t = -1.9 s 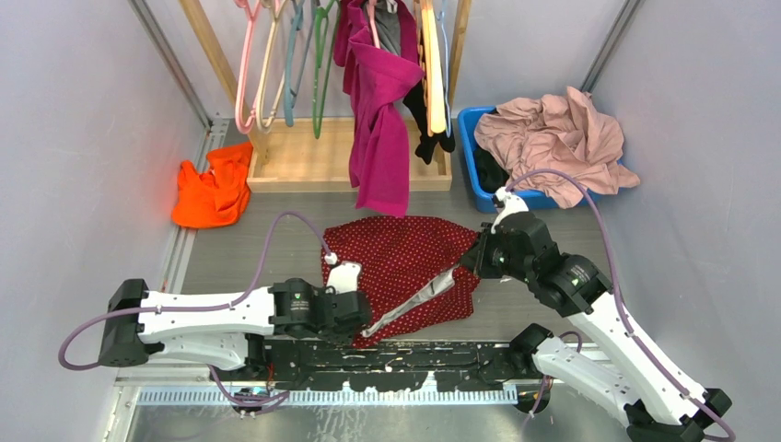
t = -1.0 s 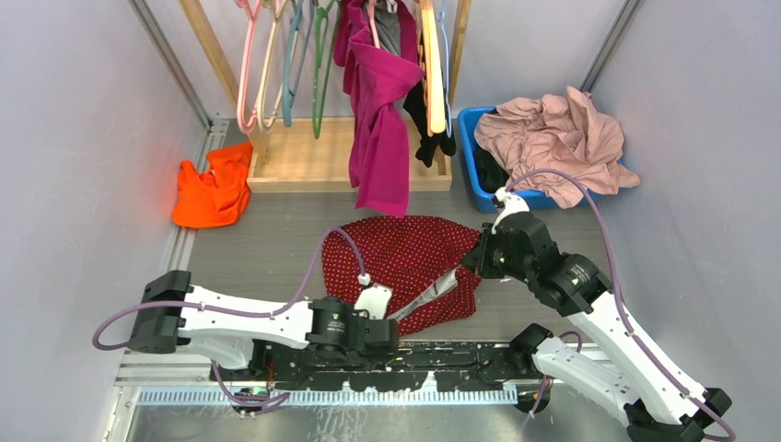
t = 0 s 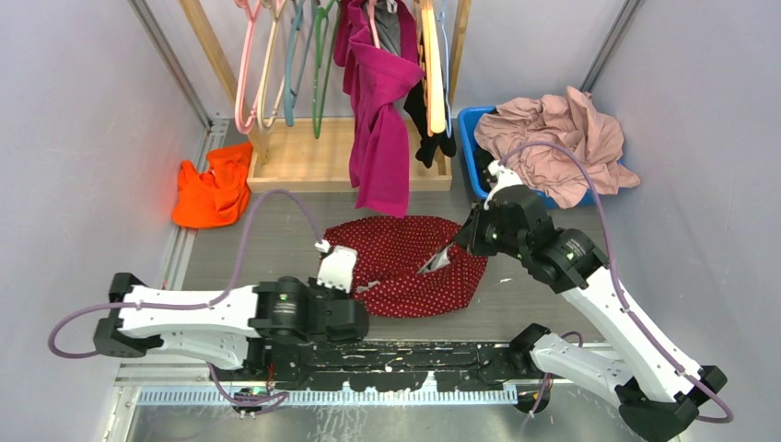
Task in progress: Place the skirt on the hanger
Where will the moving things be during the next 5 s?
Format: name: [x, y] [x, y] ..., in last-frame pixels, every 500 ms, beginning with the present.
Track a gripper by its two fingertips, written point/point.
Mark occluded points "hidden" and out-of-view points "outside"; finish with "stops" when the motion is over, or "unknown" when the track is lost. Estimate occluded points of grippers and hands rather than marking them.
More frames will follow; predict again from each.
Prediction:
red polka-dot skirt: [402, 265] [389, 231] [366, 209] [373, 240] [382, 257] [373, 209] [369, 221] [369, 263] stops
robot's left gripper: [339, 309]/[339, 309] [293, 236]/[293, 236] [307, 156]/[307, 156] [315, 278]/[315, 278] [323, 263]/[324, 263] [302, 132]/[303, 132] [310, 293]/[314, 292] [319, 316]/[328, 316] [324, 303]/[335, 303] [323, 298]/[335, 299] [315, 302]/[326, 302]
robot's right gripper: [457, 237]/[458, 237] [423, 142]/[424, 142] [415, 99]/[417, 98] [454, 262]/[455, 262] [447, 240]/[448, 240] [440, 104]/[441, 105] [438, 270]/[443, 270] [427, 286]/[440, 286] [406, 277]/[419, 275] [386, 288]/[399, 281] [388, 292]/[398, 287]

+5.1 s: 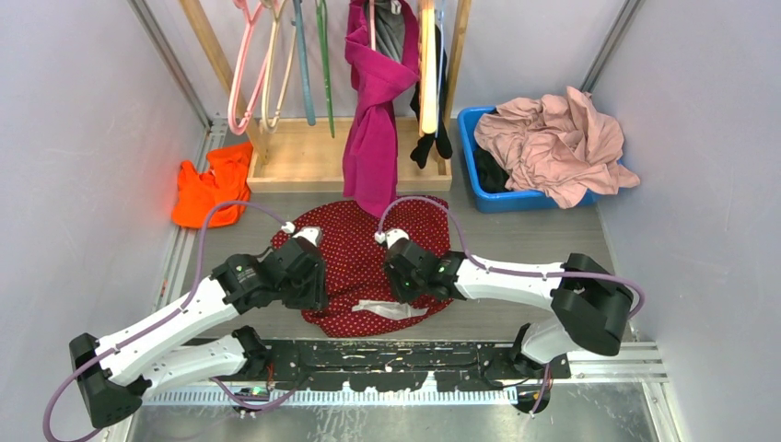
robot's left gripper: [315, 302]/[326, 303] [316, 303]/[327, 304] [320, 317]/[331, 318] [322, 349]/[332, 351] [321, 361]/[330, 363] [312, 344]/[326, 346] [307, 346]/[322, 346] [304, 343]/[319, 343] [308, 302]/[327, 302] [276, 208]/[310, 207] [264, 182]/[301, 181]
robot's right gripper: [395, 295]/[398, 293] [403, 327]/[405, 325] [406, 335]/[411, 331] [397, 335]/[408, 327] [413, 307]/[435, 304] [439, 304]/[463, 309] [445, 291]/[448, 292] [463, 270]/[466, 272] [467, 243]/[479, 249] [460, 234]/[472, 238] [435, 209]/[445, 209]

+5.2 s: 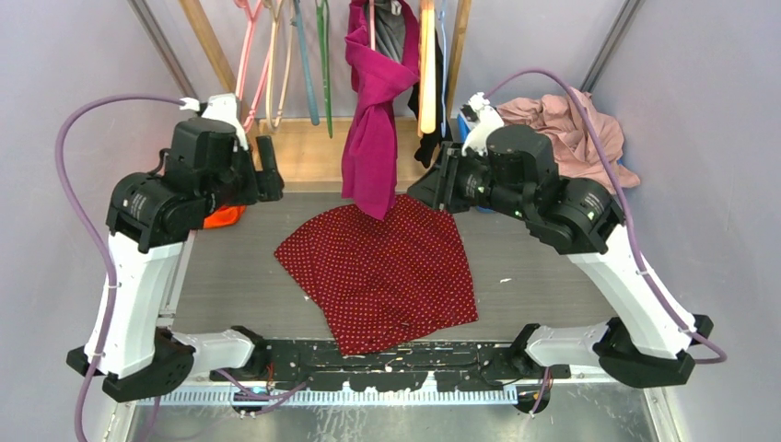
pink plastic hanger: [254, 63] [253, 63] [254, 63] [254, 63] [247, 56] [243, 93] [240, 139] [239, 200] [251, 232] [276, 235] [297, 250]
robot's left gripper: [243, 185]/[281, 181] [209, 134]/[246, 124] [230, 114]/[263, 106] [239, 101]/[257, 98] [242, 95]/[243, 95] [232, 95]/[233, 95] [242, 195]/[243, 195] [247, 266]/[248, 266] [250, 268]/[251, 268] [285, 279]/[286, 279] [311, 301]/[312, 301]
robot's right gripper: [409, 191]/[419, 190] [413, 226]/[423, 225] [425, 239]/[435, 238] [427, 246]/[436, 245] [426, 249]/[436, 247] [425, 250]/[435, 248] [426, 253]/[436, 252] [425, 263]/[435, 261] [419, 268]/[429, 266] [425, 265]/[434, 263] [435, 272]/[445, 270]

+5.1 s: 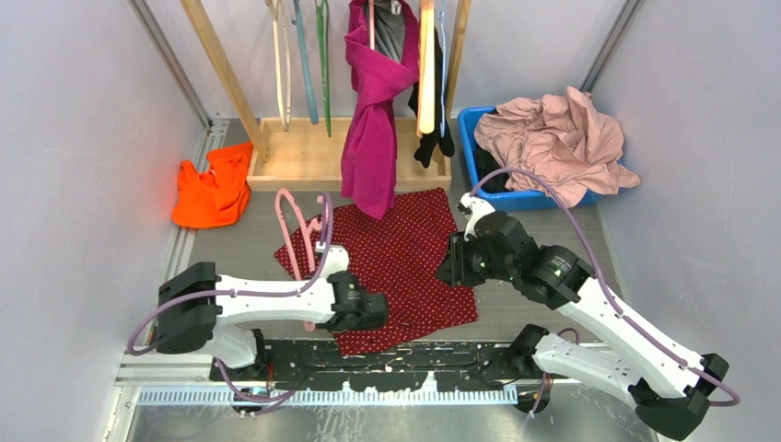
pink plastic hanger: [303, 254] [315, 258] [297, 268] [299, 274] [301, 279] [304, 283] [313, 282] [321, 282] stops
robot's left gripper: [309, 301]/[310, 301] [321, 308]/[321, 308] [305, 319]/[306, 319] [300, 327]/[301, 327] [305, 334]/[305, 334] [316, 337]/[317, 337] [324, 337]/[325, 337] [334, 337]/[335, 337] stops
robot's right gripper: [437, 274]/[446, 272] [437, 275]/[447, 273] [437, 278]/[447, 276] [437, 283]/[447, 281] [438, 284]/[448, 281] [439, 284]/[448, 281] [439, 283]/[448, 281] [442, 285]/[452, 282] [437, 272]/[446, 270] [374, 246]/[387, 243] [336, 262]/[345, 256]

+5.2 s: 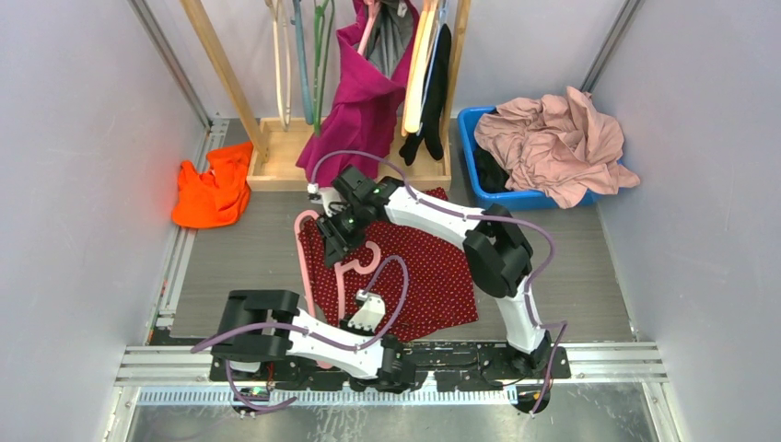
pink plastic hanger: [326, 282] [326, 282] [326, 282] [326, 282] [326, 282] [328, 282] [337, 280] [355, 276] [361, 276] [371, 274] [383, 269]
magenta garment: [362, 100] [356, 100] [352, 100] [349, 100] [349, 100] [353, 99] [359, 95] [366, 87] stops
robot's left gripper: [334, 338]/[335, 339] [333, 338]/[334, 339] [333, 338]/[334, 338] [333, 338]/[334, 338] [333, 338]/[334, 338] [333, 338]/[334, 338] [343, 338]/[344, 338] [354, 340]/[355, 340] [357, 341]/[358, 341] [367, 339]/[368, 340] [382, 332]/[383, 332]
robot's right gripper: [327, 266]/[336, 260] [308, 251]/[317, 245] [303, 252]/[314, 246] [301, 251]/[313, 244] [303, 250]/[304, 250] [300, 244]/[300, 244] [298, 229]/[298, 229] [298, 212]/[298, 212] [300, 203]/[300, 203] [299, 204]/[299, 204] [312, 227]/[328, 226]

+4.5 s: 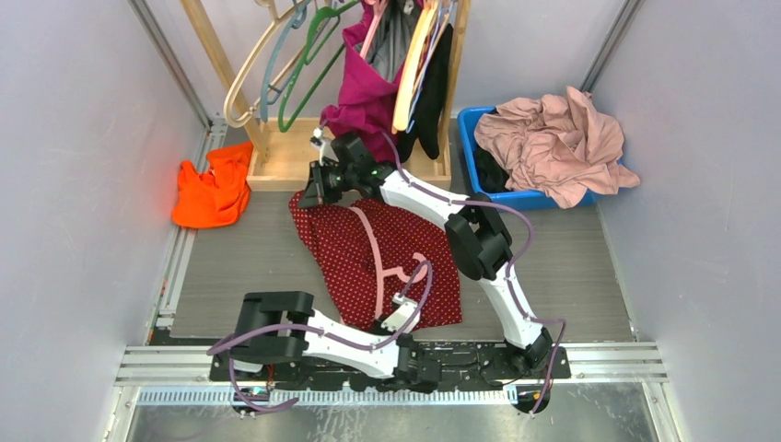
pink plastic hanger: [372, 274] [384, 269] [384, 266] [383, 264] [387, 264] [387, 264] [388, 263] [388, 263] [381, 263] [386, 262] [388, 261]
magenta garment: [371, 83] [370, 88] [390, 93] [386, 88] [381, 91] stops
robot's left gripper: [369, 339]/[370, 339] [382, 331]/[383, 332] [381, 330]/[383, 330] [380, 326]/[382, 326] stops
robot's right gripper: [300, 206]/[300, 206] [314, 227]/[331, 227] [352, 218]/[372, 219] [386, 235]/[407, 239] [369, 259]/[388, 261] [384, 261]/[387, 262] [395, 247]/[416, 250] [389, 256]/[410, 259] [388, 258]/[399, 259] [397, 250]/[416, 255] [402, 241]/[423, 248]

